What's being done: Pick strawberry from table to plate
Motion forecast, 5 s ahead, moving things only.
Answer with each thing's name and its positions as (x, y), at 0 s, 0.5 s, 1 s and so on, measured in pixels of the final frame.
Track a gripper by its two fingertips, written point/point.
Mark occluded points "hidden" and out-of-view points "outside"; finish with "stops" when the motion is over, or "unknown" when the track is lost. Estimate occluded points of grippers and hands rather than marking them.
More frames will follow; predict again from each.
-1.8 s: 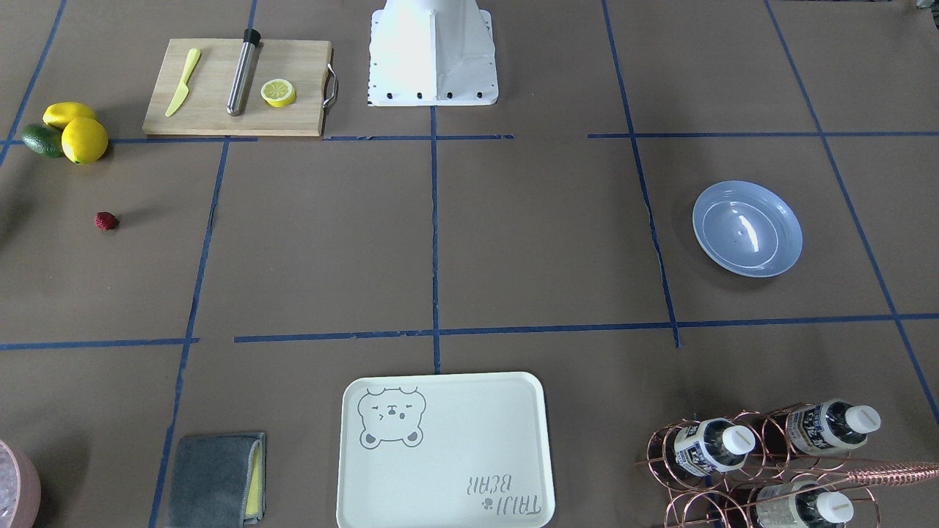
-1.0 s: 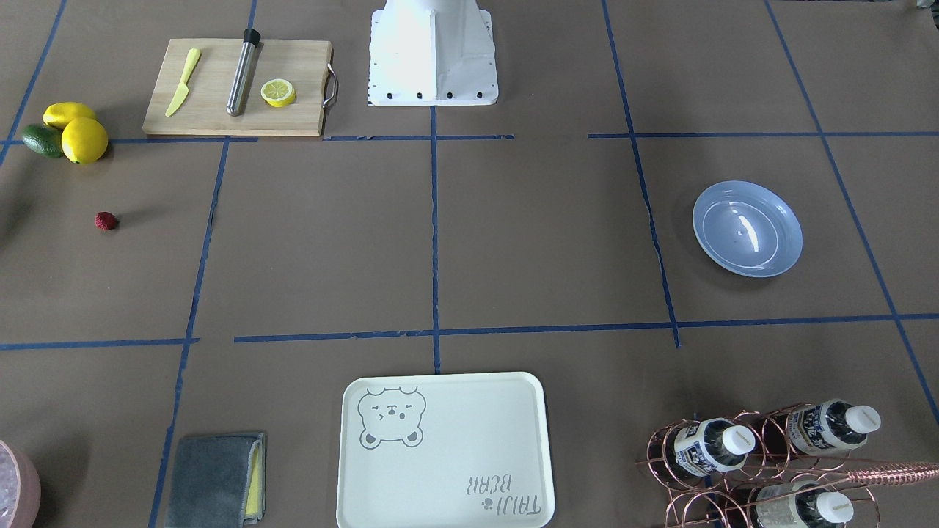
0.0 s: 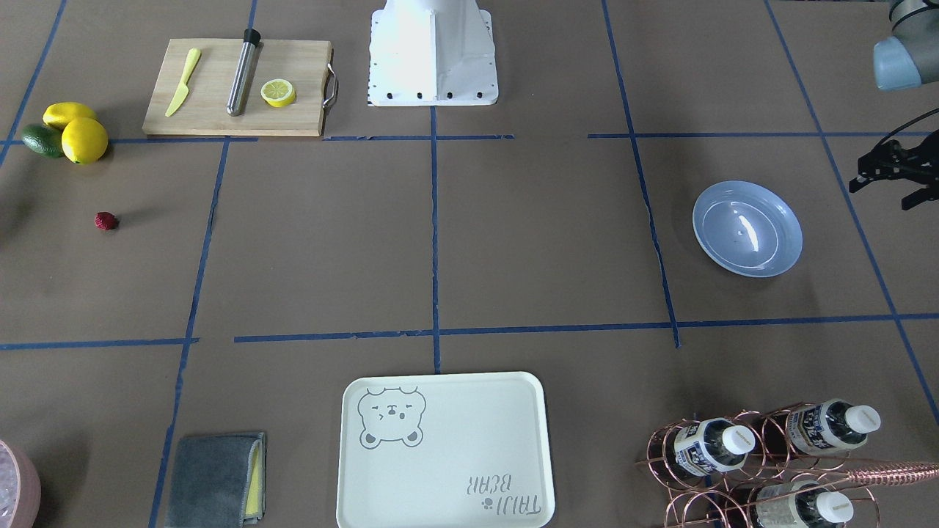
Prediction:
light blue plate: (747, 229) (747, 229) (747, 229) (746, 228) (737, 217) (671, 218) (592, 222) (507, 228) (430, 233) stops
robot's left gripper: (901, 205)/(852, 189) (852, 222)/(808, 208) (824, 232)/(785, 219) (813, 236)/(782, 226) (785, 227)/(782, 226) (741, 224)/(738, 224) (614, 218)/(612, 218) (495, 217)/(493, 217) (480, 230)/(478, 229) (480, 228)/(476, 228) (487, 220)/(460, 217)
robot's right gripper: outside outside outside outside outside outside outside outside outside outside (54, 188)/(3, 205)

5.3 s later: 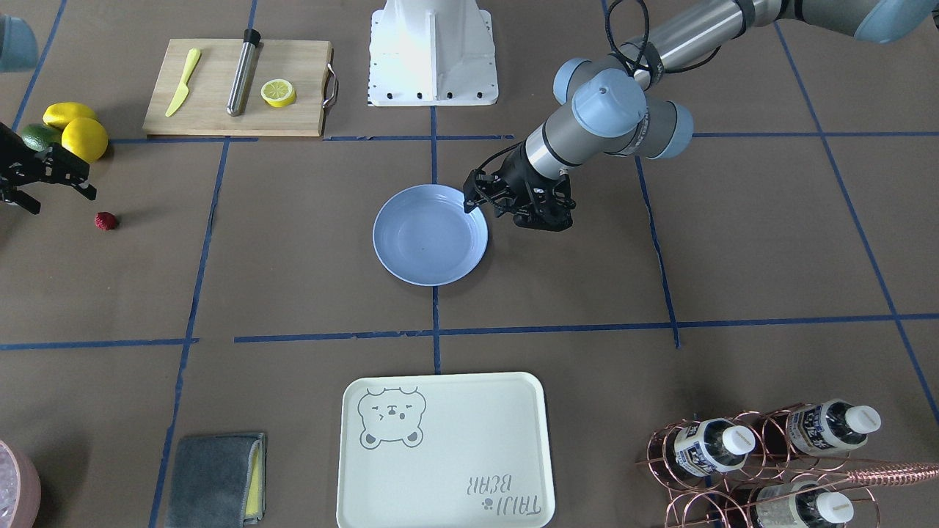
red strawberry: (106, 221) (106, 221) (106, 221) (106, 221) (106, 221) (109, 220) (177, 216) (268, 210) (359, 204) (393, 211) (413, 222)
robot's left gripper: (491, 214)/(463, 210) (503, 206)/(471, 201) (519, 204)/(476, 197) (520, 207)/(477, 200) (521, 208)/(477, 201) (521, 208)/(477, 201) (521, 210)/(477, 203) (522, 210)/(478, 203) (530, 208)/(486, 201) (555, 198)/(512, 191) (556, 198)/(514, 191)
robot's right gripper: (94, 197)/(42, 210) (125, 207)/(75, 213) (127, 215)/(77, 219) (132, 220)/(85, 225) (131, 225)/(97, 229) (129, 226)/(108, 228) (135, 218)/(118, 221) (222, 213)/(207, 215) (369, 207)/(353, 208) (441, 237)/(424, 236) (443, 240)/(427, 239)

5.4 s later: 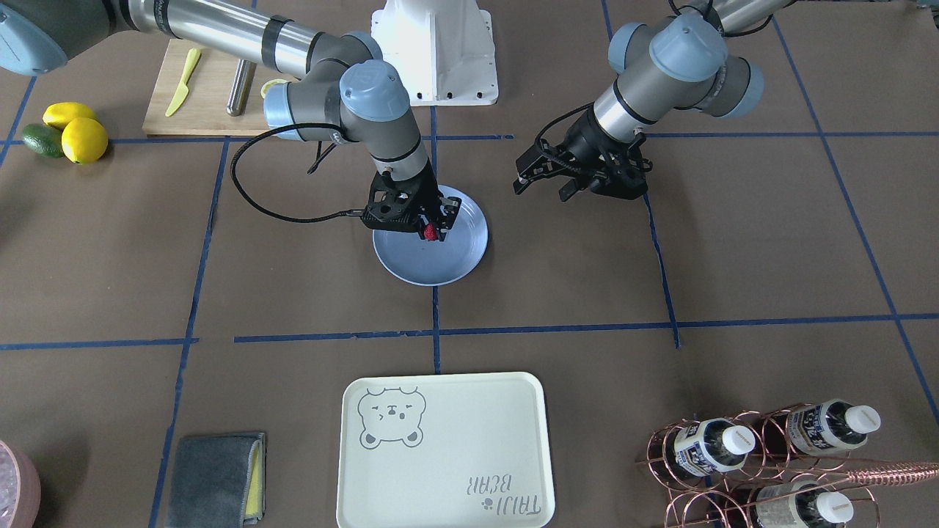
robot's left gripper: (557, 199)/(514, 192) (558, 203)/(516, 196) (559, 204)/(516, 197) (559, 203)/(516, 197) (566, 203)/(524, 197) (616, 211)/(573, 202) (750, 218)/(700, 204) (910, 191)/(853, 171) outside/(924, 146) outside/(931, 140) outside/(931, 138)
robot's right gripper: (442, 240)/(426, 239) (441, 243)/(425, 241) (439, 243)/(423, 241) (446, 243)/(408, 237) (440, 223)/(393, 217) (329, 191)/(278, 188) (128, 195)/(69, 200) outside outside outside outside

